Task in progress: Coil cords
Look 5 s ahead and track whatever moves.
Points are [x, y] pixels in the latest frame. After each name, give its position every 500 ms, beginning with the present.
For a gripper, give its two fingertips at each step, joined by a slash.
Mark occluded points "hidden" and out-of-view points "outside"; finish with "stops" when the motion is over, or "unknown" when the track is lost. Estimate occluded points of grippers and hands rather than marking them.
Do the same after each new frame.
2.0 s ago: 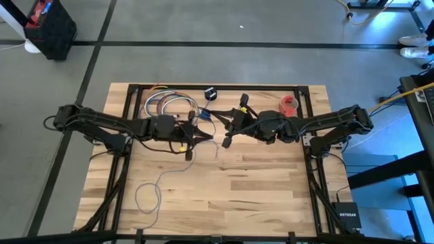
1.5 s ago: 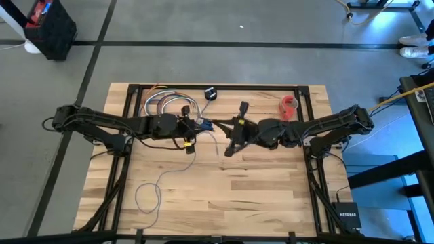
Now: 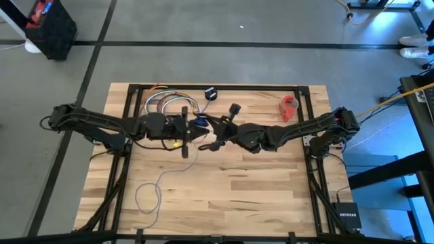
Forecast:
blue wire spool: [201, 121] [200, 118] [200, 115] [206, 110] [222, 100] [241, 88] [249, 82] [256, 78] [266, 71] [262, 76] [254, 83]
thin light-blue cord: [164, 176] [165, 176] [166, 176] [167, 175] [170, 171] [175, 168] [178, 165] stops
robot's left gripper: [211, 135]/[211, 135] [212, 133]/[212, 134] [212, 135]/[212, 135] [209, 138]/[209, 138] [203, 142]/[203, 142] [194, 147]/[194, 147] [184, 151]/[184, 151] [172, 152]/[172, 152] [171, 152]/[171, 152] [172, 151]/[173, 155] [169, 144]/[170, 150]
robot's right gripper: [205, 116]/[205, 116] [205, 112]/[205, 112] [206, 113]/[207, 113] [211, 109]/[211, 109] [226, 103]/[227, 102] [249, 86]/[250, 86] [257, 81]/[258, 81] [261, 79]/[261, 79] [277, 69]/[278, 69] [269, 75]/[269, 75] [263, 81]/[264, 81]

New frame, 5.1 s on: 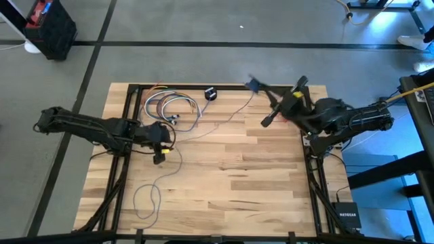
blue wire spool: [253, 85] [229, 102] [210, 106] [205, 113] [203, 117] [203, 118] [203, 118] [203, 118] [203, 118] [202, 121] [208, 131]
thin light-blue cord: [178, 165] [175, 167] [174, 169] [173, 170] stops
robot's left gripper: [173, 142]/[174, 148] [194, 129]/[194, 136] [201, 131]/[202, 138] [209, 133]/[209, 140] [215, 136]/[215, 142] [217, 141]/[216, 147] [218, 141]/[218, 145] [219, 142]/[219, 146] [219, 143]/[219, 147] [219, 145]/[219, 145] [211, 135]/[211, 135]
robot's right gripper: [260, 85]/[260, 85] [234, 99]/[234, 99] [214, 104]/[215, 104] [208, 114]/[208, 114] [208, 115]/[208, 115] [208, 116]/[208, 115] [208, 115]/[209, 115] [208, 115]/[208, 115] [208, 116]/[209, 115] [208, 117]/[208, 116] [213, 128]/[213, 127]

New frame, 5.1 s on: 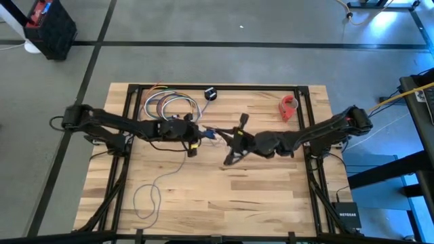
blue wire spool: [209, 134] [215, 134] [210, 130] [202, 124] [203, 119] [203, 118] [207, 131] [209, 131] [201, 125] [198, 123] [195, 118]
thin light-blue cord: [171, 171] [170, 171] [170, 172] [170, 173] [170, 173] [170, 173] [166, 175] [165, 175] [165, 176] [167, 180] [167, 179]
robot's left gripper: [208, 135]/[208, 135] [195, 129]/[195, 129] [206, 137]/[206, 137] [215, 138]/[215, 139] [215, 138]/[215, 139] [215, 139]/[215, 140] [199, 134]/[199, 134] [192, 127]/[192, 128] [205, 136]/[205, 136] [209, 135]/[209, 135] [209, 136]/[209, 137]
robot's right gripper: [215, 130]/[215, 129] [222, 132]/[222, 132] [213, 125]/[213, 124] [207, 121]/[207, 121] [210, 115]/[210, 115] [208, 111]/[208, 111] [213, 133]/[213, 132] [213, 128]/[214, 128] [206, 121]/[206, 121] [203, 118]/[203, 117] [200, 113]/[200, 112]

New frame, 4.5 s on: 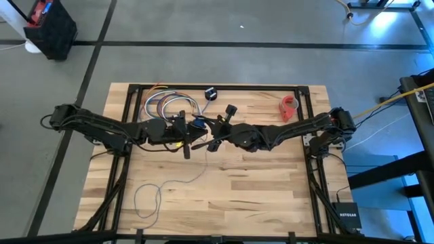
blue wire spool: [198, 123] [195, 118] [195, 116] [197, 122] [203, 133] [201, 126] [195, 121] [193, 119] [197, 110] [201, 102] [204, 104]
robot's left gripper: [209, 135]/[209, 135] [209, 136]/[209, 137] [209, 137]/[209, 137] [203, 130]/[203, 131] [182, 121]/[182, 121] [185, 123]/[185, 123] [201, 130]/[201, 130] [205, 133]/[205, 133] [206, 135]/[206, 135] [208, 139]/[208, 140] [201, 137]/[201, 139]
robot's right gripper: [203, 118]/[203, 117] [200, 113]/[200, 112] [201, 111]/[201, 110] [202, 123]/[202, 122] [210, 134]/[210, 134] [207, 124]/[207, 123] [201, 117]/[201, 116] [198, 113]/[198, 113] [202, 104]/[202, 104] [207, 100]/[207, 100] [210, 102]/[210, 101]

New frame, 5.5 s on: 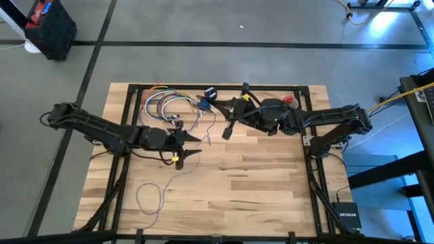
robot's left gripper: [201, 141]/[202, 150] [203, 140]/[204, 146] [196, 149]/[196, 150] [194, 151]/[194, 154] [199, 142]/[199, 149] [210, 133]/[210, 140] [212, 134]/[212, 135] [196, 124]/[196, 124] [183, 136]/[183, 136] [189, 142]/[190, 144] [192, 149]/[192, 157]

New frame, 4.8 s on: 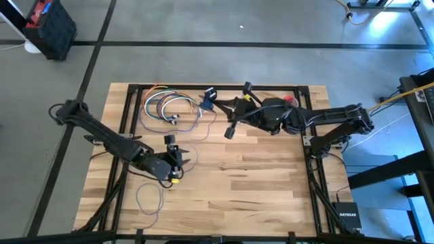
blue wire spool: [207, 104] [205, 116] [203, 127] [202, 129] [201, 132] [201, 132] [209, 131] stops
robot's left gripper: [190, 151]/[191, 158] [200, 140]/[201, 148] [206, 133]/[207, 141] [206, 143]/[207, 150] [204, 147]/[205, 154] [207, 147]/[207, 155] [207, 147]/[207, 155] [213, 146]/[213, 154] [211, 143]/[212, 151] stops
robot's right gripper: [213, 102]/[213, 101] [209, 111]/[209, 111] [207, 126]/[207, 126] [206, 128]/[206, 127] [206, 129]/[206, 128] [206, 129]/[206, 129] [212, 127]/[212, 127] [217, 127]/[217, 126] stops

